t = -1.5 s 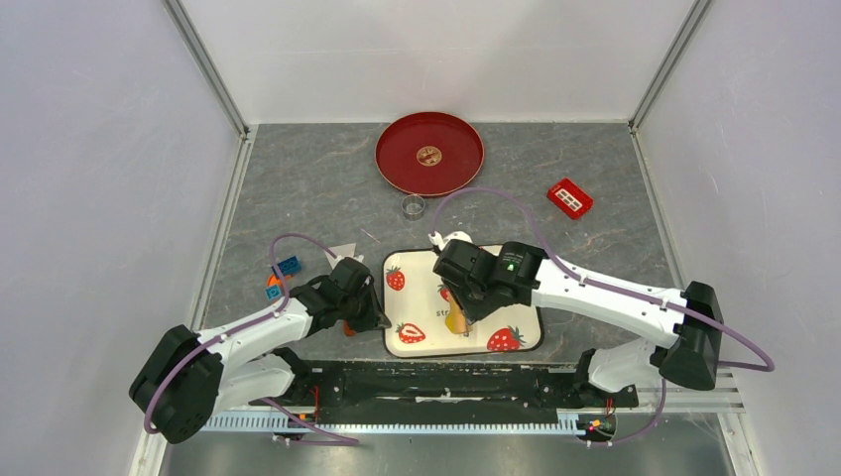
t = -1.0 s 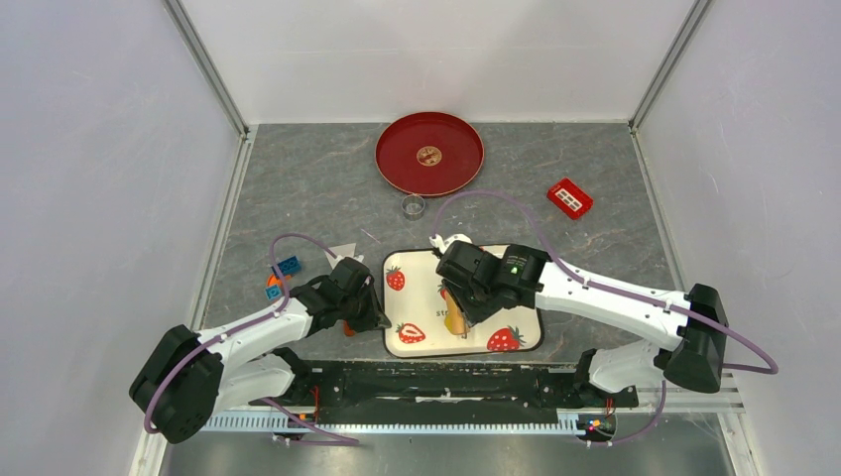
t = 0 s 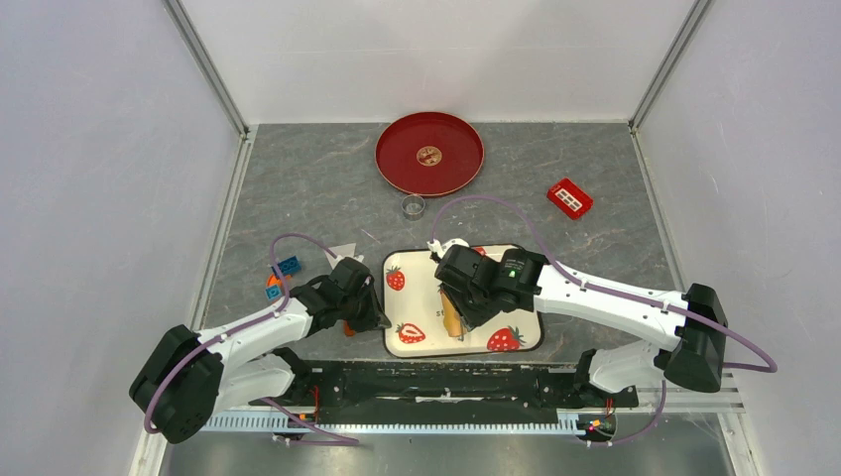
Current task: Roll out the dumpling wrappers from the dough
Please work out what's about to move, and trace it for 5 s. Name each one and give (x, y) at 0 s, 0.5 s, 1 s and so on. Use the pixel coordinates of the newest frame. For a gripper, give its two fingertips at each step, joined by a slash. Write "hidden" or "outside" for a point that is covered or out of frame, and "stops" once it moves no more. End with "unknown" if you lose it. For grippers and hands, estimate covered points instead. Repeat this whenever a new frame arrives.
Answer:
wooden dough roller: (456, 313) (455, 313) (455, 313) (453, 313) (453, 312) (456, 287) (459, 278) (464, 282) (482, 285) (493, 280) (473, 268)
yellow dough: (453, 321) hidden hidden hidden hidden hidden hidden (459, 296) stops
robot's right gripper: (465, 321)/(475, 315) (466, 321)/(476, 315) (468, 320)/(477, 314) (467, 319)/(476, 313) (467, 316)/(476, 311) (461, 286)/(471, 281) (470, 279)/(479, 273) (470, 284)/(479, 278) (478, 284)/(488, 279) (502, 284)/(512, 278) (478, 265)/(487, 259)

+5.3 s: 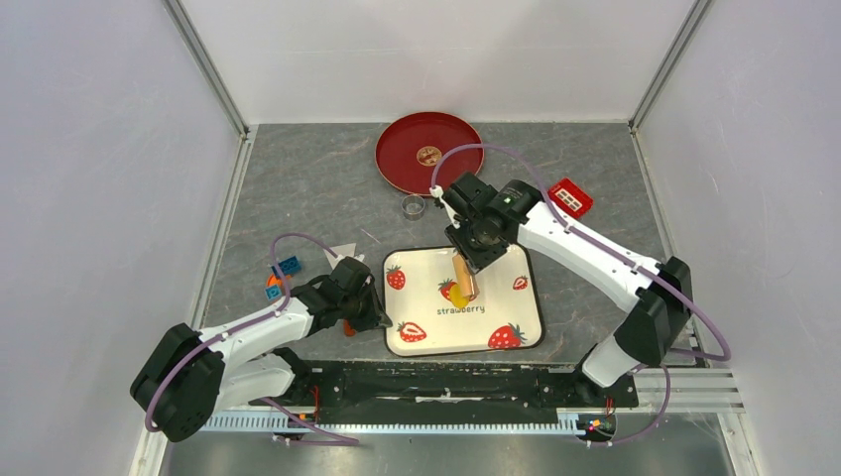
wooden dough roller: (467, 272) (467, 276) (473, 280) (466, 270) (460, 273) (458, 282) (458, 282) (458, 282) (458, 281) (457, 281) (442, 284)
robot's right gripper: (473, 270)/(483, 263) (472, 274)/(480, 268) (477, 280)/(486, 273) (475, 273)/(484, 267) (466, 270)/(475, 263) (463, 278)/(472, 271) (466, 279)/(475, 273) stops

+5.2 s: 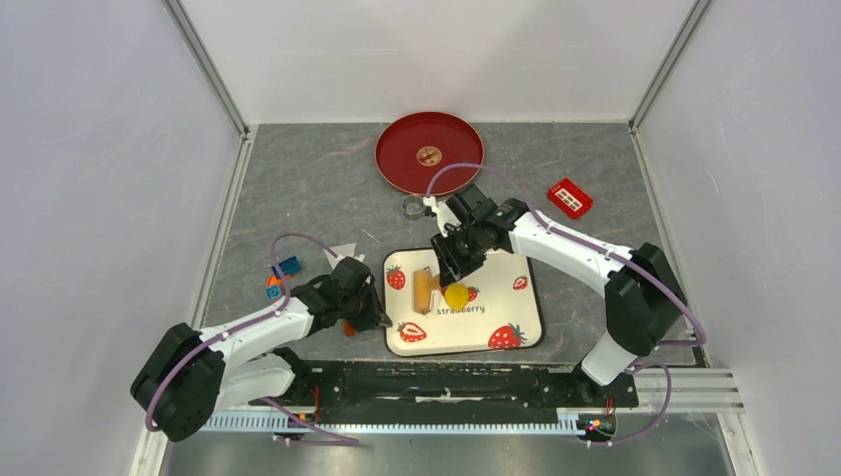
wooden dough roller: (428, 287) (435, 285) (452, 277) (470, 279) (466, 275) (452, 270) (439, 274) (442, 275) (445, 274) stops
yellow dough: (456, 296) (456, 296) (456, 296) (456, 296) (449, 294) (443, 291) (442, 286) stops
strawberry-print tray: (463, 300) (463, 300) (463, 300) (463, 300) (456, 298) (449, 296) stops
robot's right gripper: (448, 286)/(456, 282) (448, 286)/(455, 279) (461, 268)/(469, 262) (481, 280)/(490, 273) (478, 274)/(487, 267) (448, 265)/(455, 257) (445, 272)/(452, 264) (458, 273)/(465, 266) (462, 276)/(470, 270) (467, 274)/(476, 269) (470, 276)/(480, 271)

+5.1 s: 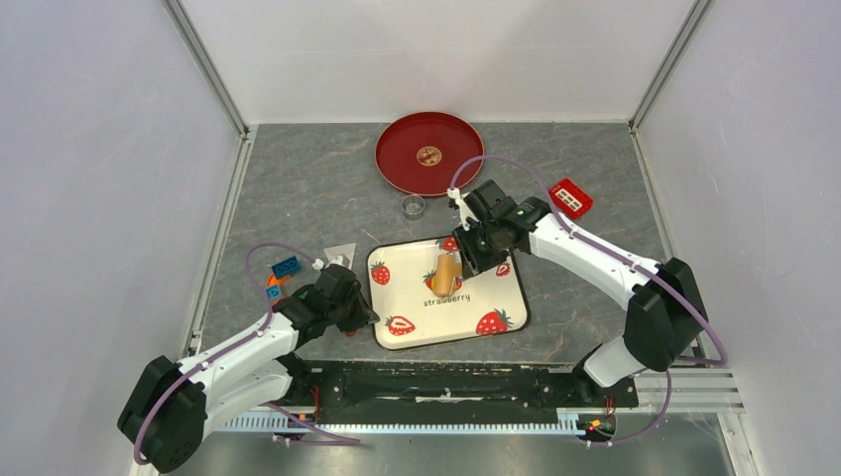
wooden dough roller: (451, 272) (453, 273) (459, 275) (474, 262) (476, 257) (461, 265) (448, 271) (445, 269) (445, 268) (445, 268) (438, 267)
yellow dough: (444, 284) (444, 284) (446, 283) (465, 264) (473, 263) (457, 277) (447, 283) stops
robot's left gripper: (375, 318)/(376, 317) (375, 318)/(376, 317) (375, 318)/(376, 317) (375, 318)/(376, 317) (374, 319)/(375, 318) (367, 315)/(379, 310) (386, 285)/(398, 283) (449, 287)/(460, 289) (445, 282)/(457, 286) (438, 282)/(453, 287) (442, 286)/(442, 286)
robot's right gripper: (471, 277)/(482, 272) (477, 280)/(488, 275) (487, 291)/(501, 285) (506, 273)/(518, 268) (496, 261)/(506, 256) (479, 268)/(487, 262) (466, 274)/(473, 266) (461, 276)/(467, 268) (460, 276)/(465, 268) (460, 277)/(466, 269) (454, 271)/(467, 259)

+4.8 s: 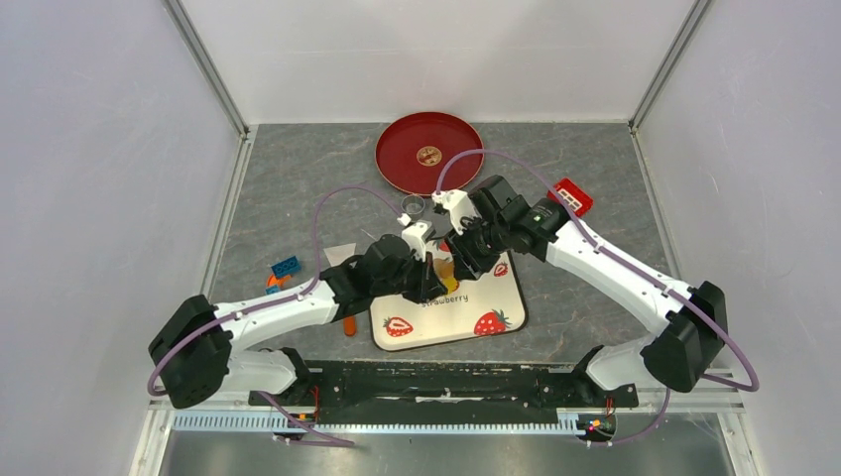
wooden dough roller: (445, 268) (423, 264) (416, 263) (411, 260) (410, 258) (423, 257) (438, 253) (454, 248) (462, 254) (463, 259) (465, 264)
yellow dough: (445, 283) (445, 283) (445, 283) (445, 283) (445, 283) (445, 283) (445, 283) (449, 283) (461, 283) stops
strawberry-print tray: (445, 292) (445, 292) (445, 292) (445, 292) (445, 292) (445, 292) (445, 292) (450, 292) (462, 291) stops
robot's left gripper: (446, 289)/(446, 289) (416, 285)/(416, 285) (404, 275)/(404, 275) (400, 274)/(400, 274) (399, 277)/(399, 277) (398, 276)/(409, 280) (409, 276)/(429, 278) (365, 306)/(381, 299) (391, 299)/(391, 299) stops
robot's right gripper: (457, 274)/(463, 266) (444, 257)/(470, 244) (419, 260)/(440, 257) (411, 255)/(427, 254) (410, 261)/(422, 260) (414, 265)/(421, 264) (454, 258)/(462, 256) (468, 240)/(477, 236) (472, 250)/(481, 246) (469, 245)/(478, 239) (471, 258)/(480, 252)

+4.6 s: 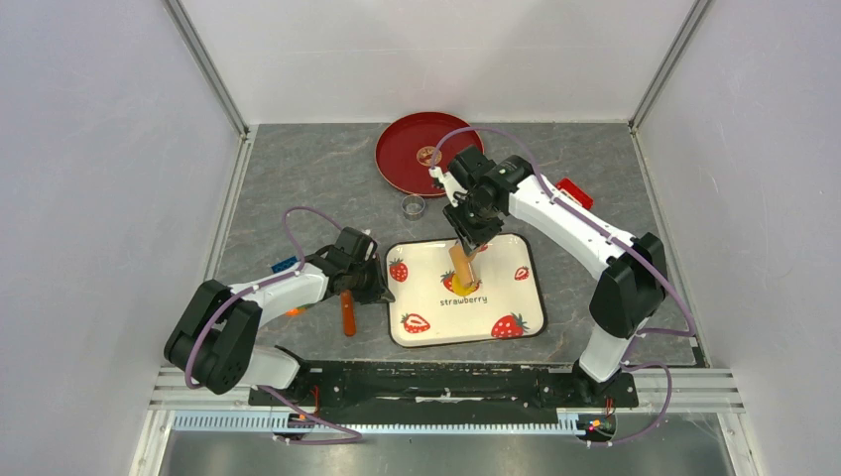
robot's right gripper: (468, 252)/(477, 246) (471, 259)/(480, 253) (479, 268)/(487, 262) (471, 257)/(480, 251) (466, 237)/(475, 232) (477, 265)/(486, 260) (479, 270)/(488, 265) (476, 269)/(484, 263) (474, 271)/(482, 265) (470, 273)/(478, 268) (467, 275)/(475, 268)

